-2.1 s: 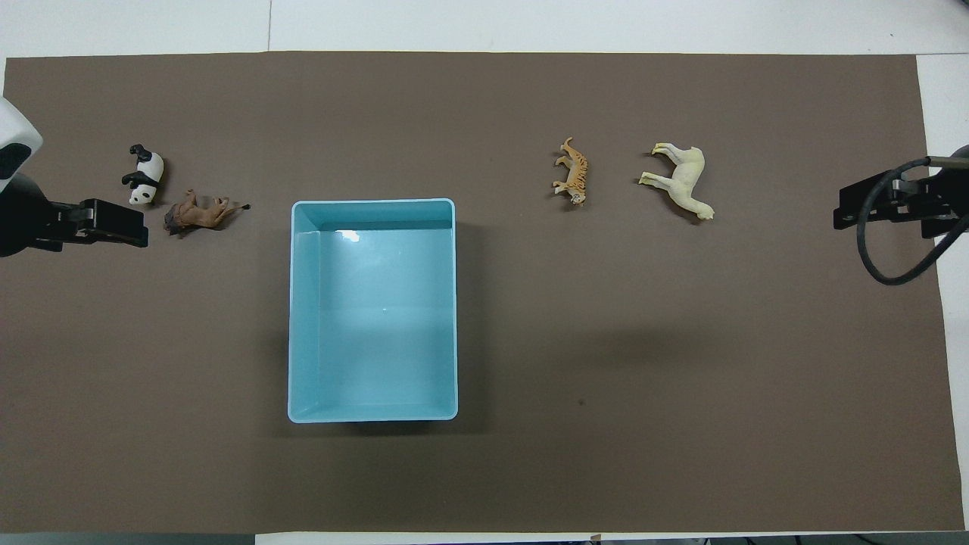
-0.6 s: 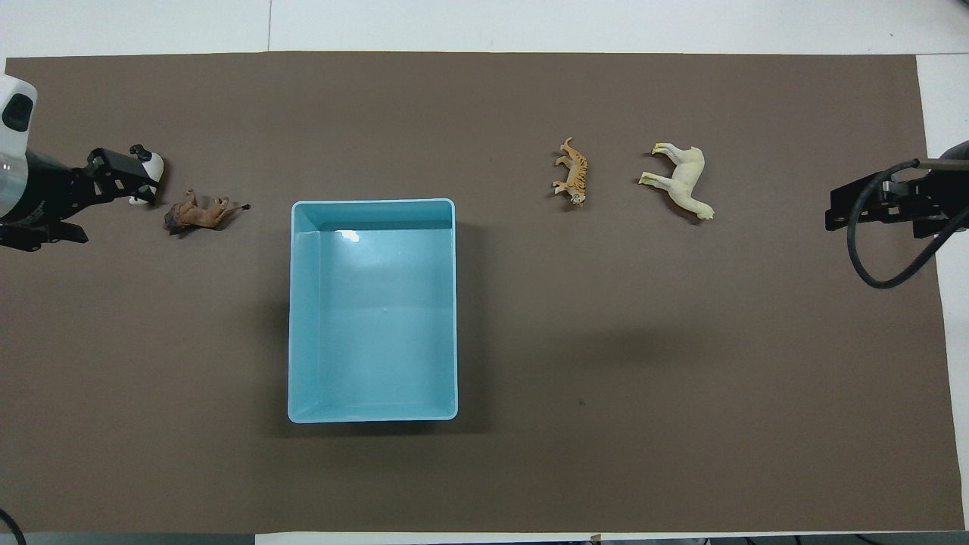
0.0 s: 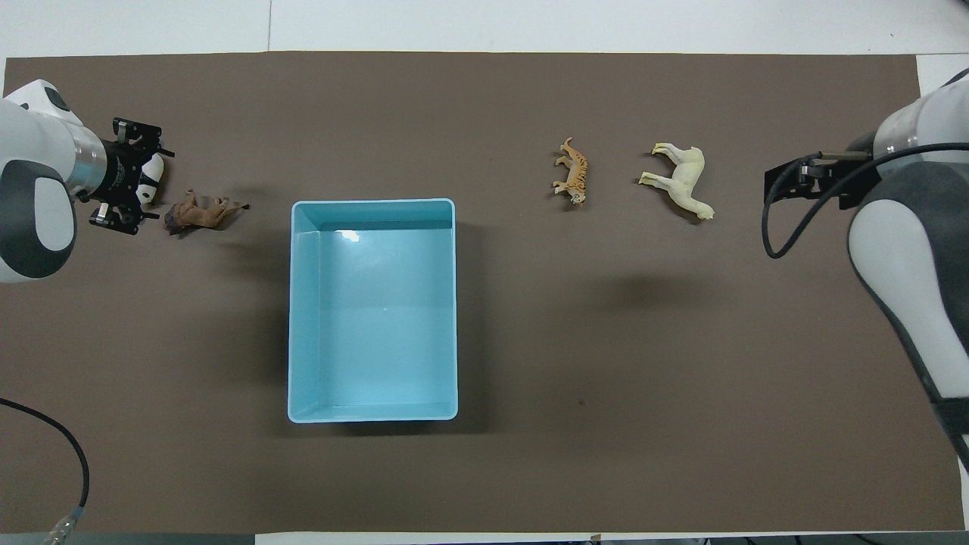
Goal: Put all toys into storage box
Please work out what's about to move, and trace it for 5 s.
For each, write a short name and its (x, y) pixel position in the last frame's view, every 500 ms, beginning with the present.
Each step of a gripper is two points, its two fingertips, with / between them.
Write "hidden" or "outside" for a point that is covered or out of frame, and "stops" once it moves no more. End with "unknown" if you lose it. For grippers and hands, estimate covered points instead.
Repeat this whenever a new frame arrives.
brown toy lion: (201, 215) (201, 215) (201, 215) (201, 215) (191, 209) (212, 203) (350, 246) (383, 270) (389, 268) hidden (389, 268)
robot's left gripper: (159, 150)/(146, 208) (183, 174)/(180, 227) (184, 183)/(185, 235) (184, 185)/(185, 229) (181, 185)/(182, 221) (172, 149)/(165, 191) (352, 211)/(332, 247) (354, 210)/(320, 262) (212, 170)/(157, 205) (135, 160)/(71, 162) (136, 157)/(76, 155)
robot's right gripper: (837, 201)/(767, 196) (766, 181)/(707, 178) (732, 159)/(677, 160) (715, 157)/(661, 157) (707, 162)/(656, 162) (697, 169)/(655, 169) (688, 167)/(663, 166) (667, 155)/(664, 155) (540, 198)/(536, 198) (396, 291)/(393, 291) (397, 296)/(372, 293)

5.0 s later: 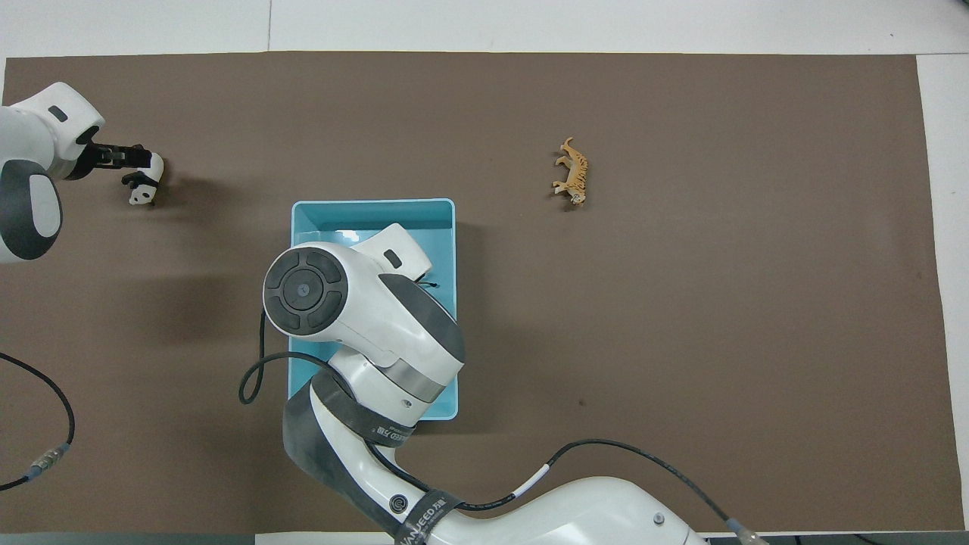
black and white toy panda: (144, 174) (144, 174) (144, 173) (137, 159) (185, 185) (265, 237) (344, 289) (368, 307) (368, 307) hidden (368, 309)
orange toy tiger: (572, 173) (572, 173) hidden hidden hidden hidden hidden hidden hidden hidden (371, 274)
robot's left gripper: (133, 155)/(73, 153) (164, 180)/(109, 179) (155, 180)/(122, 181) (143, 160)/(111, 164) (203, 164)/(166, 175) (352, 240)/(319, 256) (378, 274)/(329, 297) (225, 241)/(154, 266) (148, 237)/(67, 256) (149, 235)/(69, 250) (149, 234)/(69, 241)
robot's right gripper: (394, 296)/(373, 293) (431, 288)/(369, 276) (557, 186)/(493, 172) (605, 161)/(549, 151) (604, 170)/(552, 163) (590, 169)/(552, 164) (583, 168)/(564, 166) (583, 175)/(564, 173) (439, 213)/(417, 212) (410, 241)/(358, 237) (500, 162)/(432, 154)

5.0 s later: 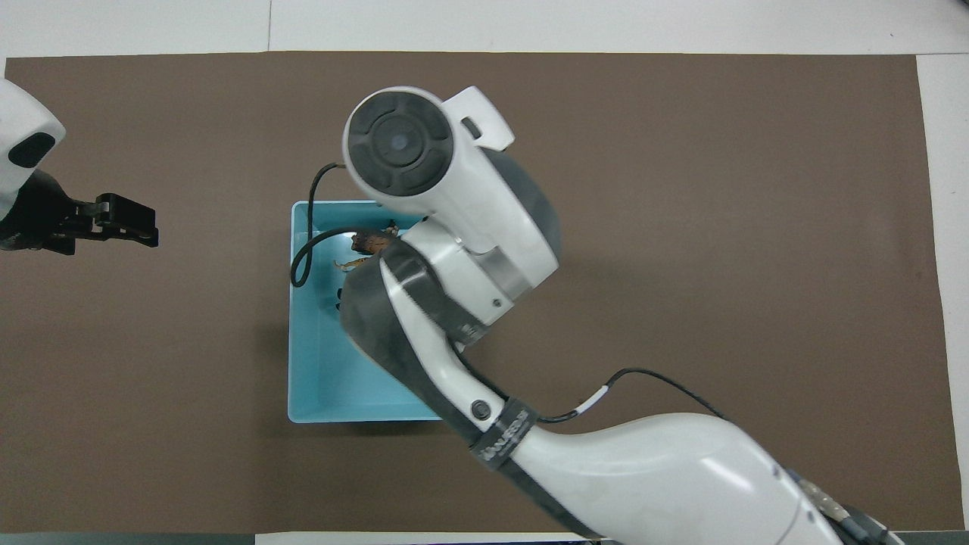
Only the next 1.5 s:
robot's left gripper: (146, 234)/(66, 242) (166, 231)/(85, 235) (144, 220)/(63, 226) (147, 220)/(65, 225)
robot's right gripper: (481, 176)/(413, 167) (722, 83)/(650, 85) (827, 156)/(749, 153) (884, 209)/(804, 208)

